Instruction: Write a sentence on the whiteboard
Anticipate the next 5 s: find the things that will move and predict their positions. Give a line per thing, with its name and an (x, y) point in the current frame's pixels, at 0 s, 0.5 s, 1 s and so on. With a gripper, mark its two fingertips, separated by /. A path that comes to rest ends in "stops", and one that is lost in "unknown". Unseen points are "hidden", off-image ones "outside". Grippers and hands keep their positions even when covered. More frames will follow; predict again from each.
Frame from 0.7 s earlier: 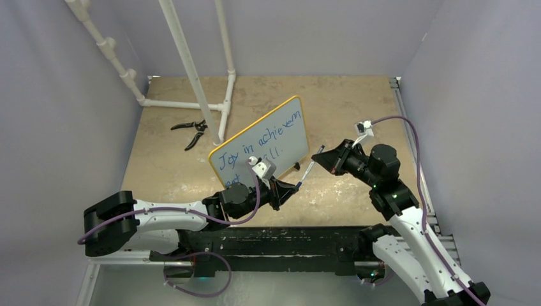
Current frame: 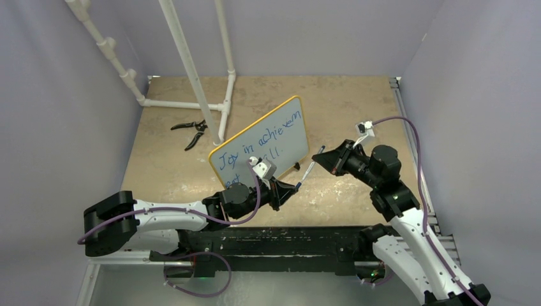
white marker with blue cap: (309, 167) (308, 168) (307, 169) (307, 173) (306, 186) (308, 187) (308, 181) stops
robot's left gripper: (296, 187)/(297, 188) (296, 187)/(297, 188) (296, 186)/(297, 187) (299, 182)/(300, 183) (302, 172)/(302, 173) (300, 164)/(305, 170) (297, 189)/(307, 203) (298, 194)/(306, 203) (303, 196)/(304, 198) stops
robot's right gripper: (315, 156)/(315, 156) (313, 156)/(313, 156) (309, 160)/(309, 160) (309, 162)/(310, 162) (307, 170)/(307, 170) (310, 177)/(310, 177) (309, 168)/(309, 168) (307, 168)/(307, 168) (307, 170)/(307, 170) stops

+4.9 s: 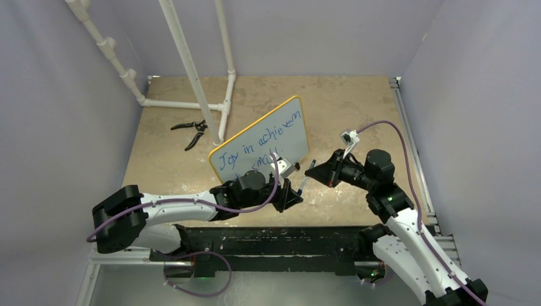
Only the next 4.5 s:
white marker with blue cap: (306, 179) (304, 178) (302, 176) (301, 175) (300, 173) (300, 172) (306, 177) (321, 178) (334, 177) (334, 177)
robot's left gripper: (301, 195)/(302, 197) (300, 195)/(301, 196) (298, 192)/(299, 194) (297, 190)/(298, 192) (297, 188)/(298, 190) (297, 188)/(298, 189) (290, 154)/(298, 162) (271, 115)/(289, 127) (195, 95)/(219, 95) (150, 139)/(180, 130)
robot's right gripper: (306, 172)/(306, 172) (304, 172)/(304, 172) (300, 171)/(300, 171) (299, 169)/(299, 169) (298, 168)/(298, 168) (298, 167)/(298, 167) (307, 168)/(307, 168) (316, 162)/(330, 166) (336, 136)/(358, 144) (354, 127)/(379, 130)

